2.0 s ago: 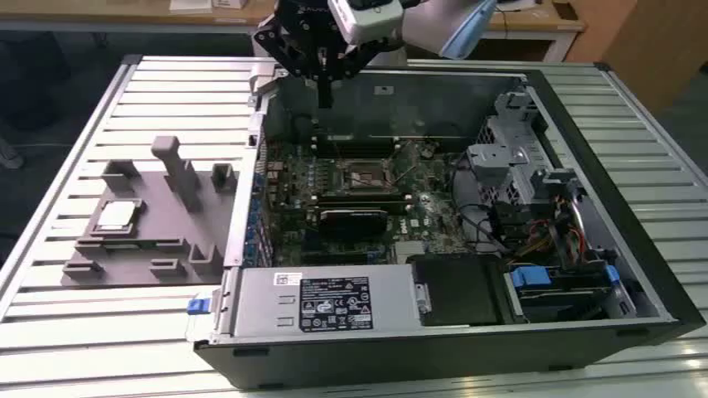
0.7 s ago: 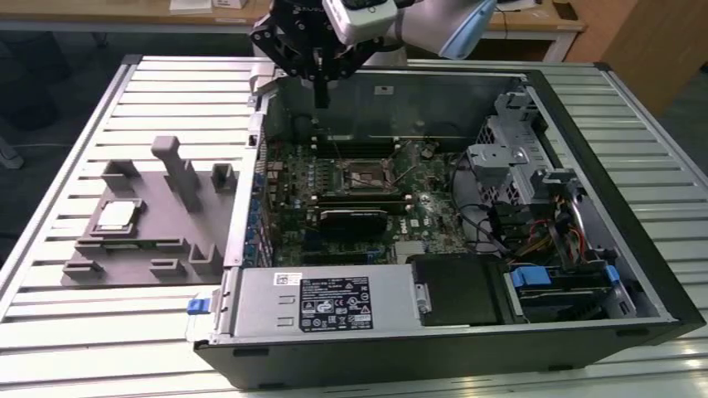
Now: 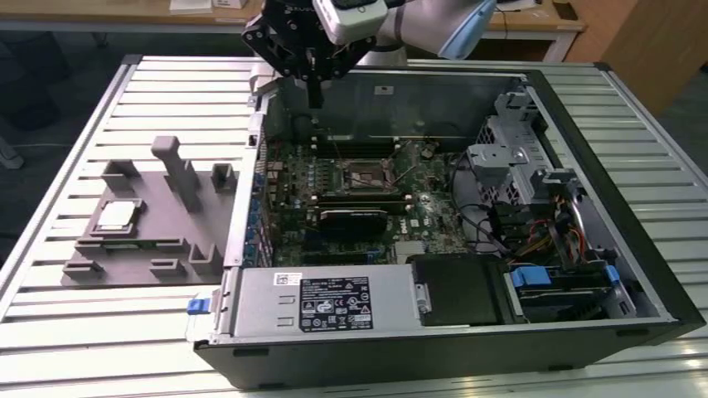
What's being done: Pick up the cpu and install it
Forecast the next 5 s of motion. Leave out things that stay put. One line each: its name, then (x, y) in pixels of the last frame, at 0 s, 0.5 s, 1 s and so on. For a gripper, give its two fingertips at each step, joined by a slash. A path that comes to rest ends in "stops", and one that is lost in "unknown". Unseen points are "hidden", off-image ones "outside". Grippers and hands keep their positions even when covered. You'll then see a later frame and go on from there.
gripper: (317, 104)/(316, 104) (311, 104)/(310, 104) (305, 104)/(304, 104) (298, 104)/(298, 104) (293, 104)/(293, 104) (287, 104)/(287, 104) (282, 104)/(281, 104) (276, 104)/(276, 104) (272, 104)/(271, 104) (266, 104)/(265, 104) (259, 104)/(259, 104)

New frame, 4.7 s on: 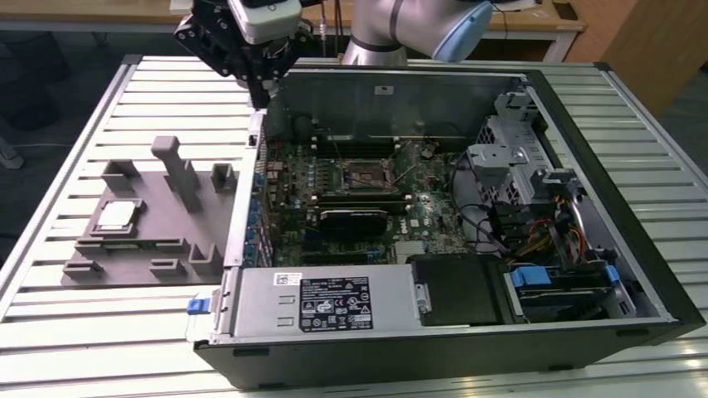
gripper: (263, 104)/(263, 104) (257, 104)/(256, 104) (250, 104)/(250, 104) (242, 104)/(242, 104) (236, 104)/(235, 104) (229, 104)/(228, 104) (221, 104)/(221, 104) (215, 104)/(214, 104) (205, 104)/(205, 104) (199, 105)/(198, 105) (193, 106)/(192, 106)

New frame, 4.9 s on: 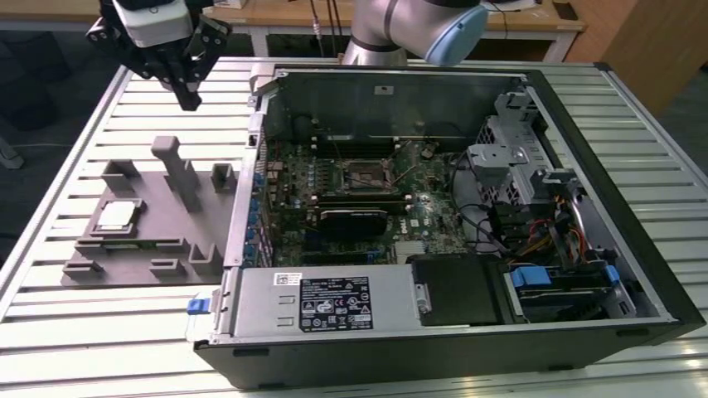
gripper: (194, 106)/(193, 106) (188, 107)/(187, 107) (182, 108)/(182, 108) (177, 108)/(177, 108) (172, 109)/(172, 109) (168, 109)/(167, 109) (163, 110)/(162, 110) (158, 110)/(158, 110) (153, 111)/(152, 110) (148, 111)/(148, 111) (144, 111)/(143, 111)

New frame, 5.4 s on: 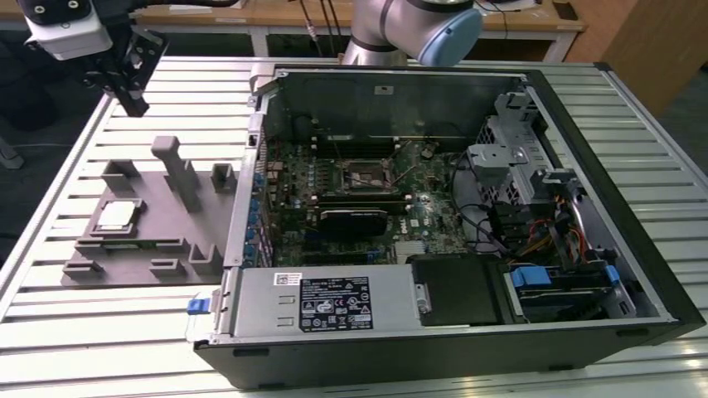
gripper: (141, 112)/(140, 112) (137, 114)/(137, 114) (133, 116)/(132, 116) (127, 118)/(127, 118) (123, 120)/(123, 120) (120, 122)/(119, 122) (117, 125)/(116, 125) (117, 130)/(116, 130) (118, 134)/(118, 134) (119, 138)/(118, 138) (119, 142)/(119, 142)

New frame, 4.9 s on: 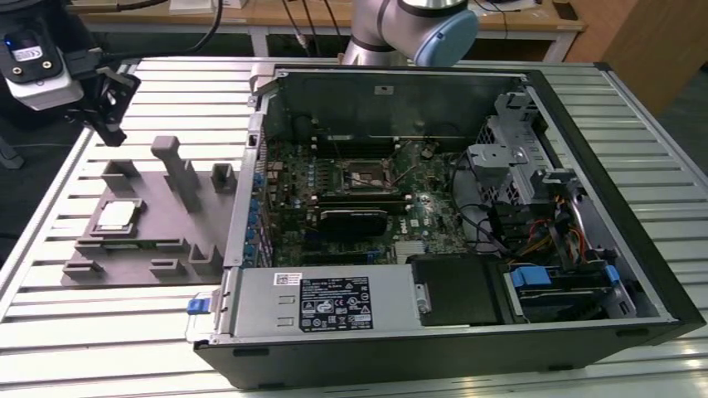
gripper: (119, 141)/(119, 141) (119, 145)/(119, 145) (119, 148)/(119, 148) (119, 149)/(119, 149) (118, 150)/(118, 150) (117, 152)/(116, 151) (116, 153)/(115, 153) (114, 154)/(114, 154) (114, 156)/(114, 156) stops

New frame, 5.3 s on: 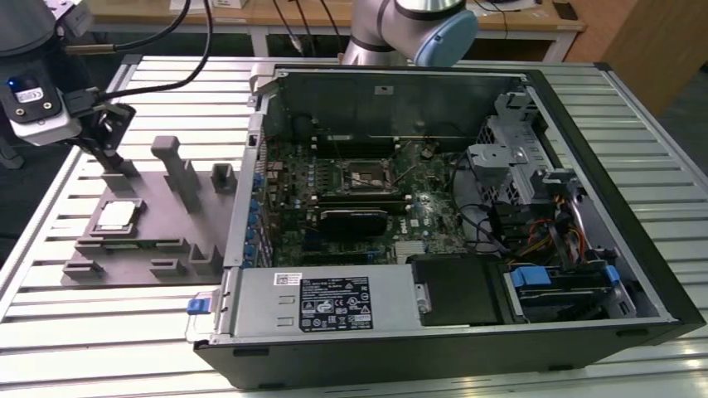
gripper: (116, 164)/(116, 164) (115, 167)/(115, 167) (114, 169)/(113, 169) (112, 172)/(112, 172) (111, 173)/(111, 173) (111, 175)/(111, 175) (111, 178)/(111, 177) (112, 179)/(112, 179) (112, 182)/(112, 182) (113, 185)/(112, 185) (113, 188)/(112, 188)

